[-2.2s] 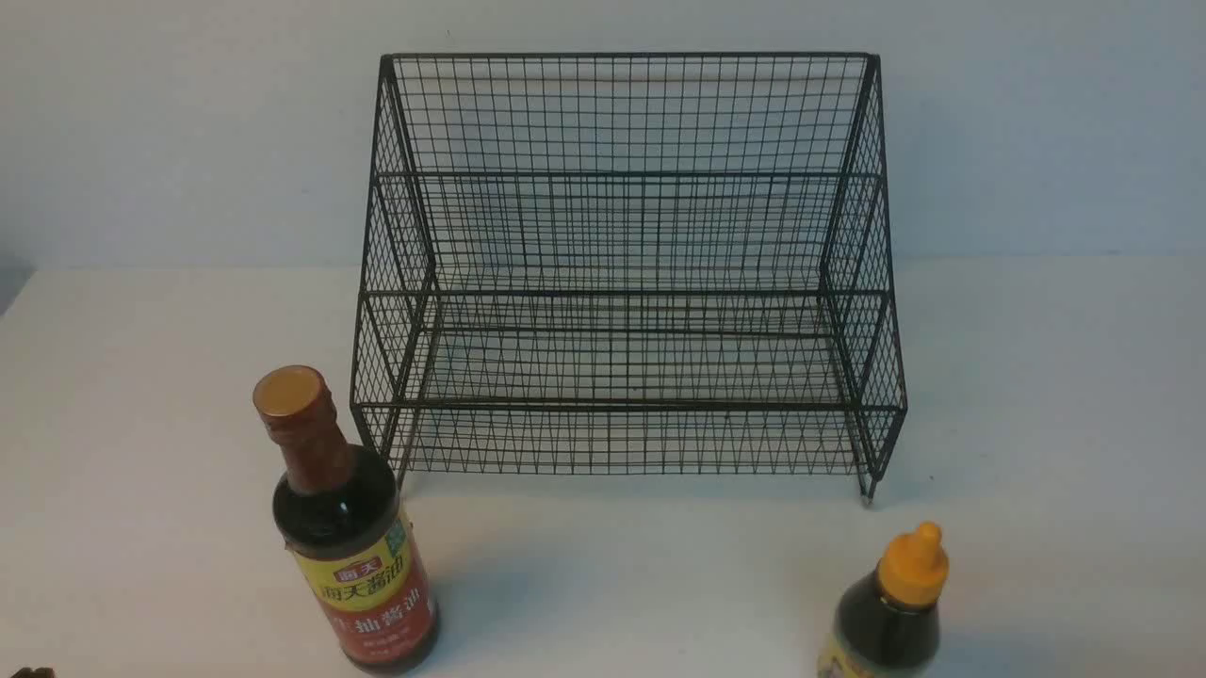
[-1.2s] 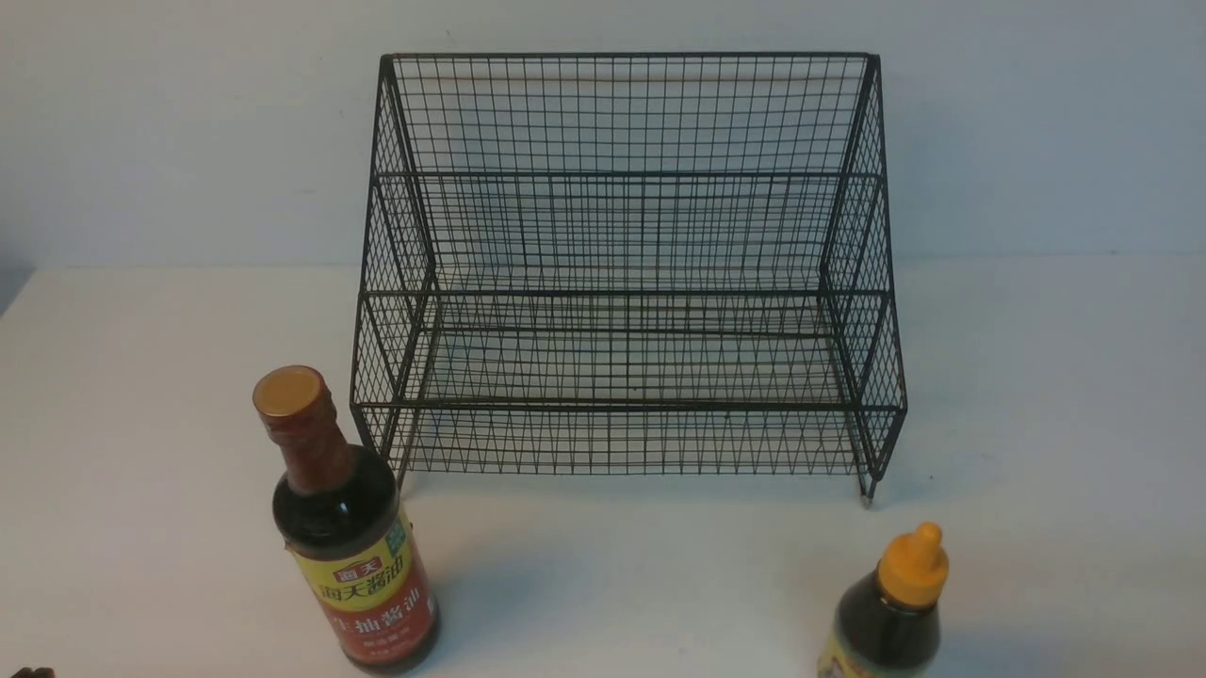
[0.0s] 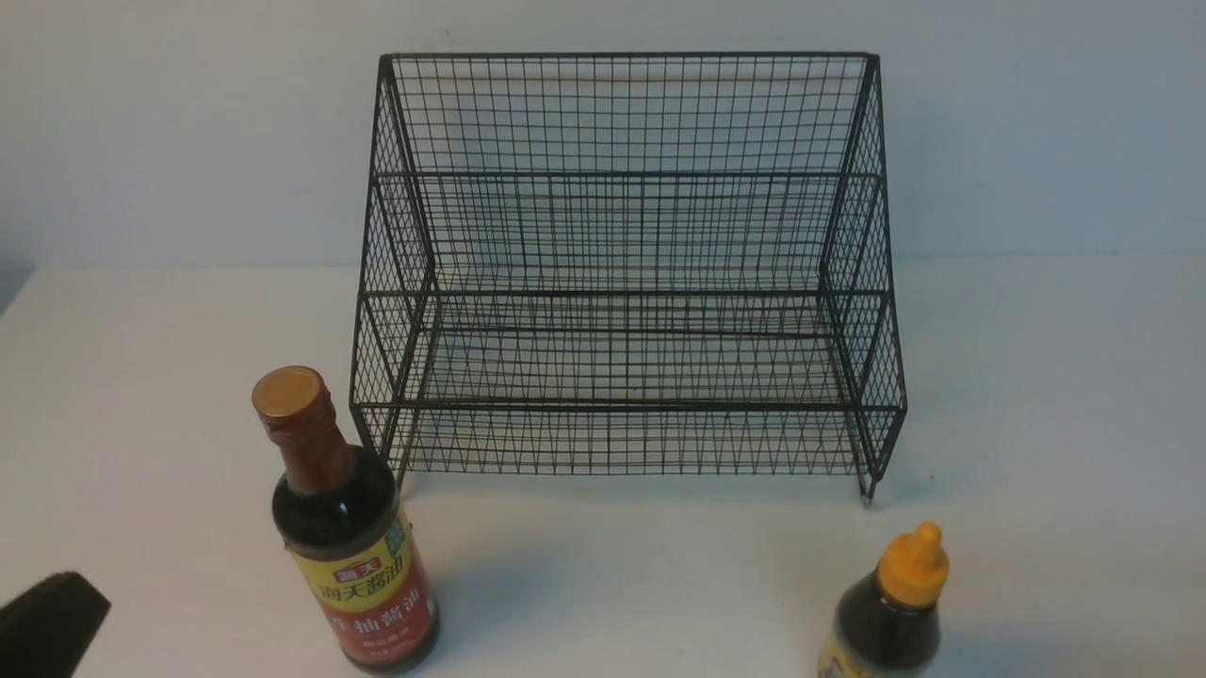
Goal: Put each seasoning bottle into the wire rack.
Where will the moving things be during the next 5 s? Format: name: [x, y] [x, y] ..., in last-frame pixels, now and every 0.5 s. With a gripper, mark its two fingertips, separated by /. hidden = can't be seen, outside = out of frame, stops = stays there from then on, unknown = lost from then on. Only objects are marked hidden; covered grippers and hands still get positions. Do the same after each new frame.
tall soy sauce bottle: [350, 535] [350, 535] [350, 535] [352, 534] [358, 528] [358, 383] [378, 158] [428, 143] [452, 186] [469, 234] [485, 253]
robot's left gripper: [69, 601]/[70, 601] [113, 459]/[214, 471] [218, 387]/[326, 432] [298, 424]/[376, 470] [329, 391]/[380, 422] [337, 170]/[374, 177] outside outside outside [477, 83]/[502, 94] [480, 109]/[512, 124]

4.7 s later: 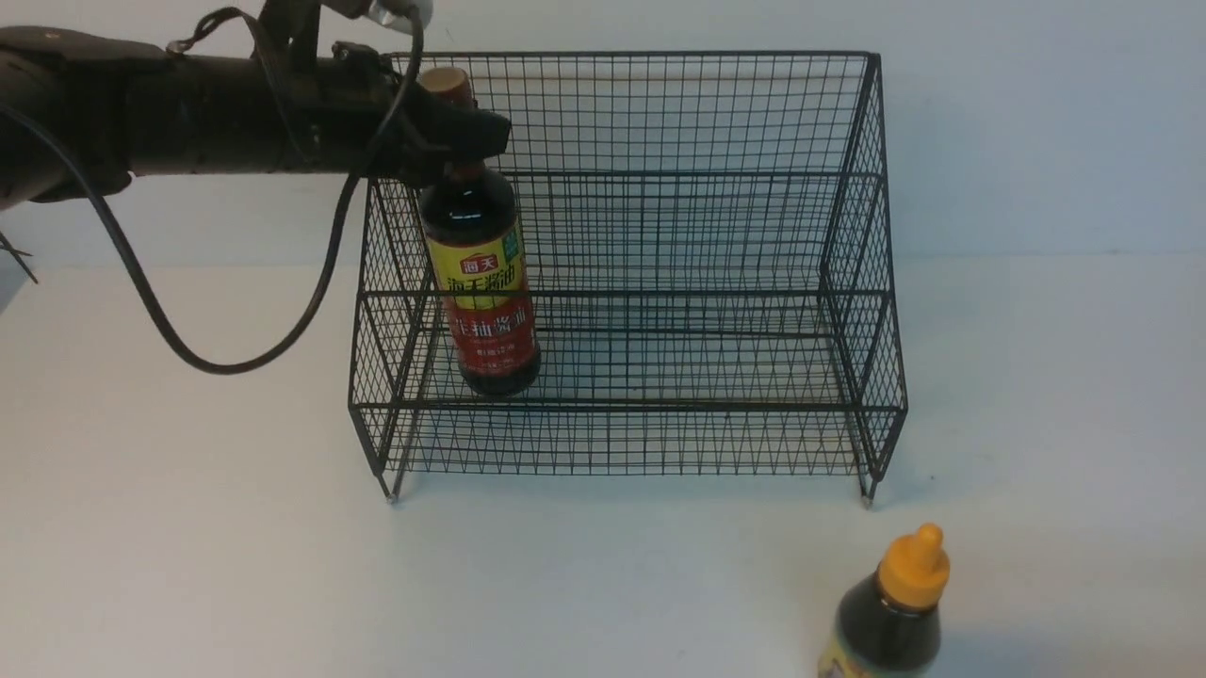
robot's left gripper: [481, 103]/[506, 116] [466, 85]/[515, 108] outside [173, 104]/[173, 104] [152, 500]/[152, 500] [153, 643]/[153, 643] [46, 584]/[46, 584] [57, 672]/[57, 672] outside stops

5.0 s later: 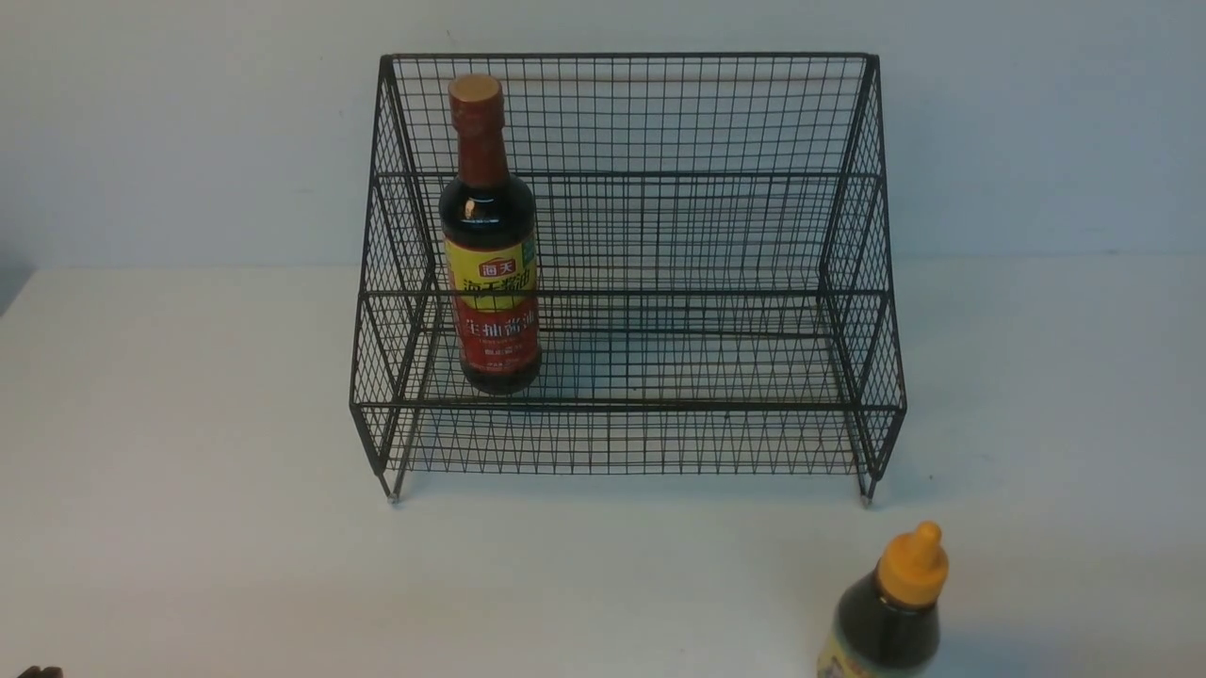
squeeze bottle with orange cap: [886, 623] [886, 623] [886, 623] [886, 623] [886, 623] [886, 623] [886, 623] [883, 622] [890, 594] [883, 495] [836, 350]
robot's right gripper: outside outside outside outside [1150, 477]/[1156, 476] [908, 620]/[958, 579] [902, 593]/[989, 546] [868, 611]/[948, 564] [901, 610]/[942, 582] [883, 324]/[928, 296] [823, 209]/[867, 179]

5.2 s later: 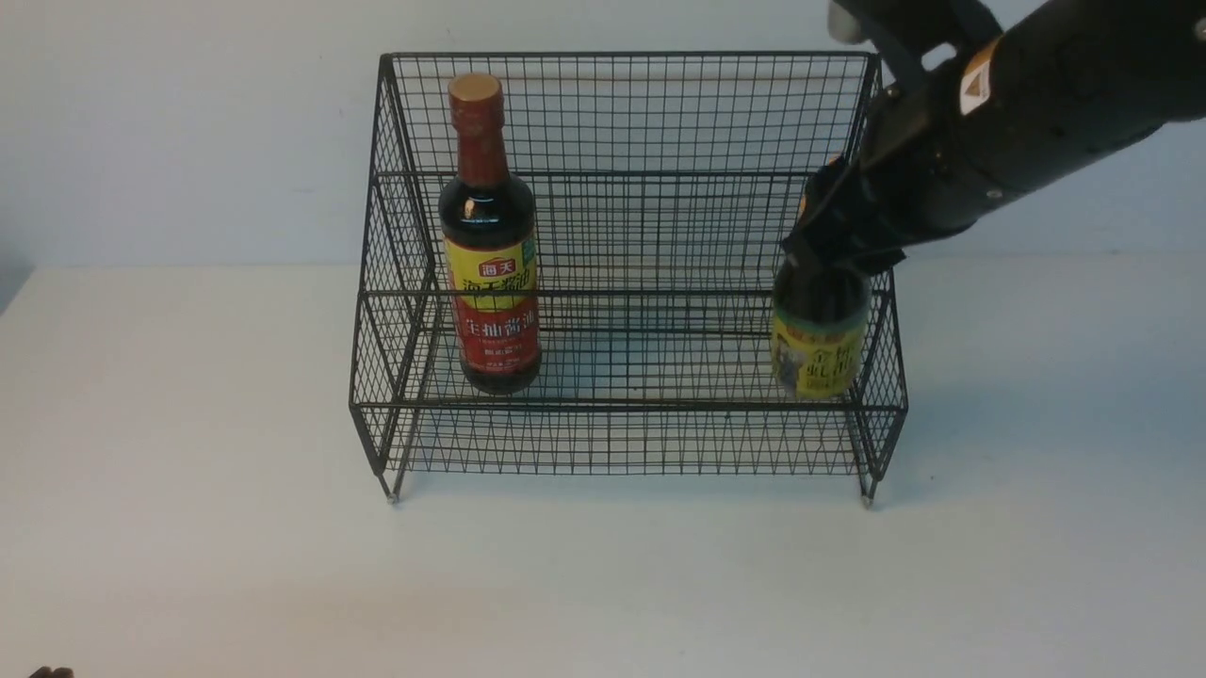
squeeze bottle with orange cap: [820, 301] [812, 350] [820, 364] stops
robot's right gripper: [809, 241]/[851, 214] [794, 289]/[840, 275] [803, 299]/[851, 290] [794, 291]/[862, 283] [920, 217]/[1016, 203] outside outside [1190, 443]/[1190, 443] [1160, 523]/[1160, 523] outside outside

